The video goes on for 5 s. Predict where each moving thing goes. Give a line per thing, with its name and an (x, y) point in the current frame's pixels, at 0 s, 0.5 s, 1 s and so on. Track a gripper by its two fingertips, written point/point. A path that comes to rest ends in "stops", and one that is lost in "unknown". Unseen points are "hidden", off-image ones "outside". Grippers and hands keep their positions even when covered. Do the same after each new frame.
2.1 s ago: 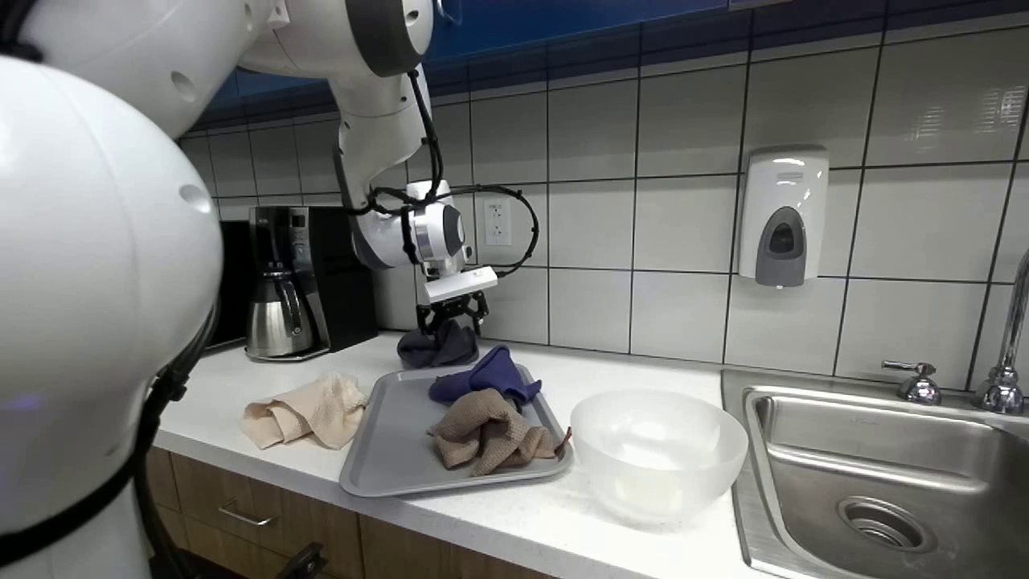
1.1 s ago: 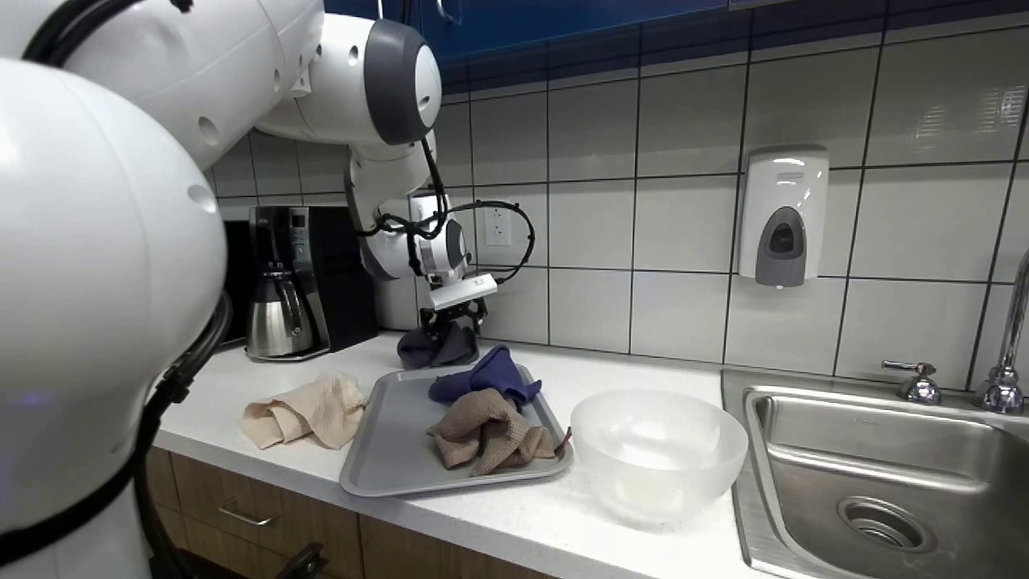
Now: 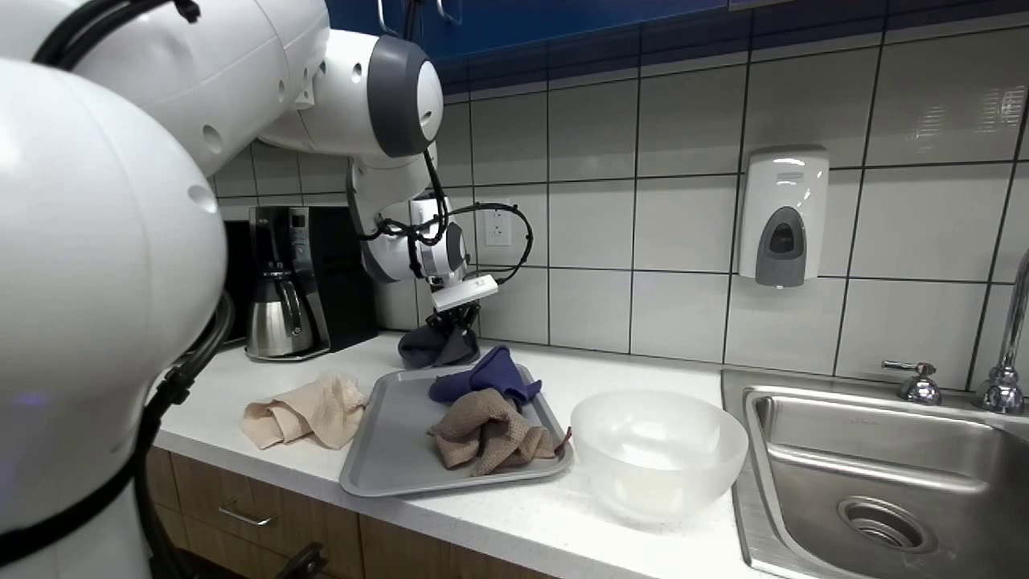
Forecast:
dark grey cloth: (437, 347) (437, 343) (440, 339) (447, 334) (457, 328) (460, 322) (457, 318) (457, 318) (453, 327) (440, 346) (434, 361)
gripper: (460, 344)/(459, 344) (457, 335)/(456, 336) (457, 324)/(456, 325) (465, 317)/(464, 318) (477, 305)/(475, 306) (478, 300)/(477, 301) (470, 295)/(469, 296) (480, 274)/(479, 275) (478, 284)/(476, 285) (457, 311)/(455, 312) (455, 332)/(453, 333)

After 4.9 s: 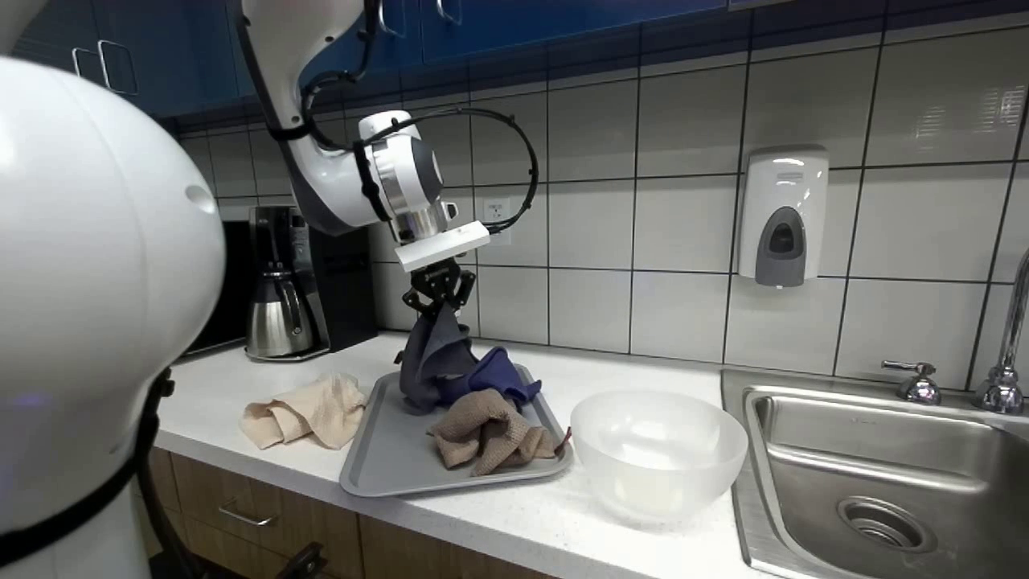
gripper: (455, 329)/(453, 330) (458, 351)/(457, 352) (465, 373)/(463, 374) (476, 375)/(459, 382) (487, 348)/(447, 363) (486, 327)/(443, 344) (469, 315)/(425, 333) (463, 311)/(417, 329) (463, 312)/(417, 329) (445, 311)/(398, 328) (406, 311)/(357, 327)

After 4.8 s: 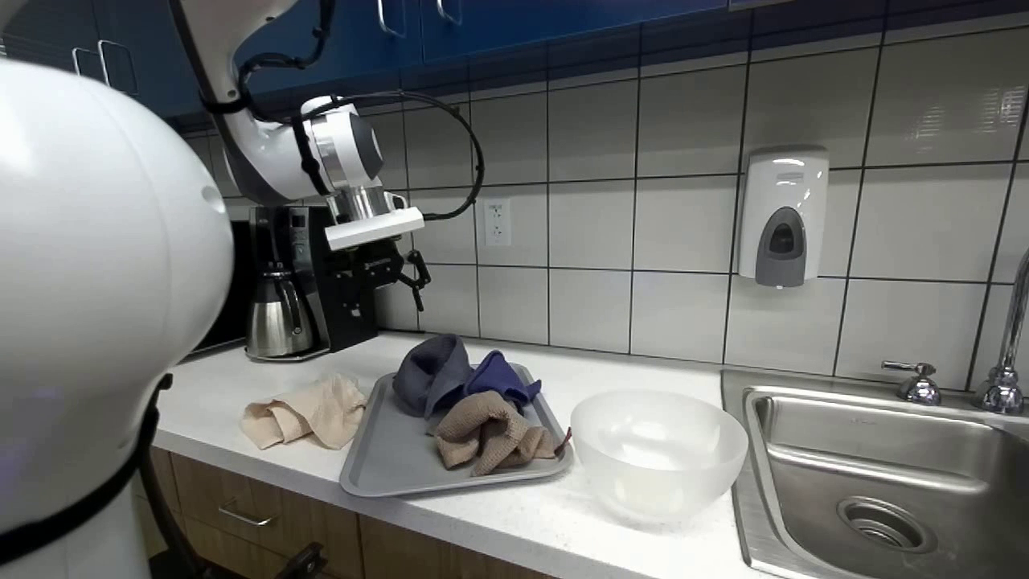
gripper: (419, 309)/(372, 326) (393, 316)/(343, 332) (387, 322)/(336, 336) (377, 335)/(325, 348) (362, 345)/(310, 356) (350, 359)/(300, 368) (342, 368)/(295, 374) (341, 375)/(296, 380) stops

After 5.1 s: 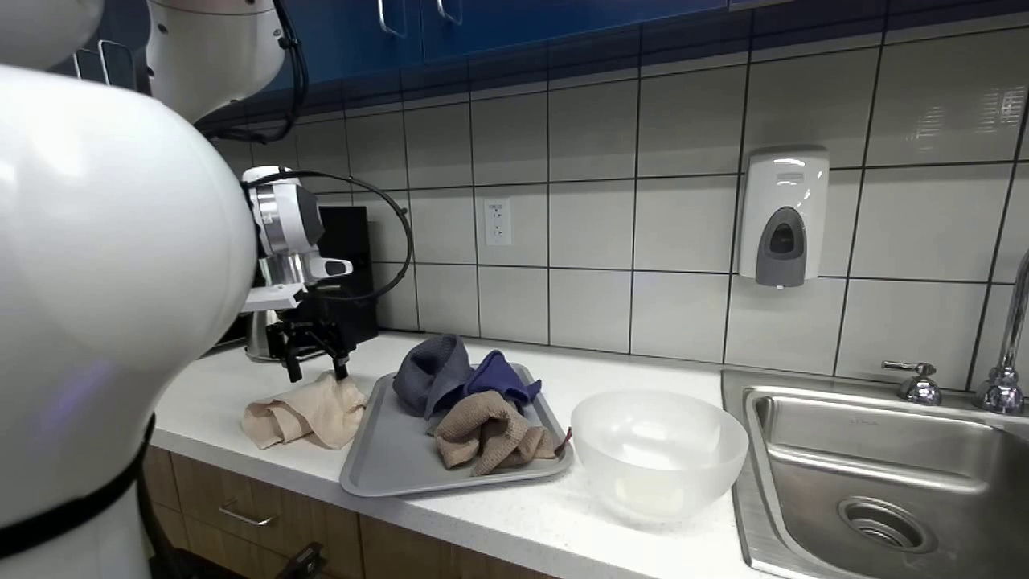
cream cloth: (307, 413) (307, 414) (306, 417) (306, 418) (304, 415) (298, 409) (290, 395) (281, 378) (290, 369) (310, 372) (344, 383)
gripper: (342, 376)/(298, 379) (342, 381)/(299, 383) (338, 397)/(296, 398) (336, 404)/(297, 405) (323, 408)/(307, 408) (310, 403)/(305, 403) (299, 382)/(294, 383) (290, 363)/(284, 364) (297, 352)/(290, 353) (322, 358)/(315, 359) (358, 371)/(351, 372)

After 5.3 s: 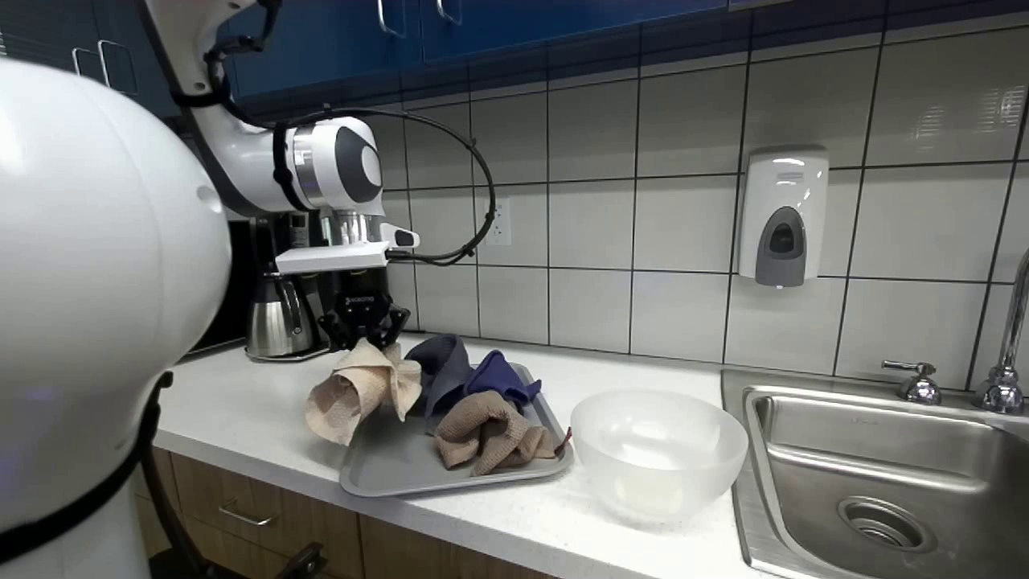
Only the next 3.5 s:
cream cloth: (363, 388) (389, 401) (404, 419) (408, 432) stops
gripper: (375, 375)/(368, 376) (401, 384)/(394, 385) (418, 403)/(411, 404) (431, 408)/(400, 412) (441, 377)/(387, 382) (429, 350)/(379, 354) (416, 338)/(366, 342) (412, 333)/(361, 337)

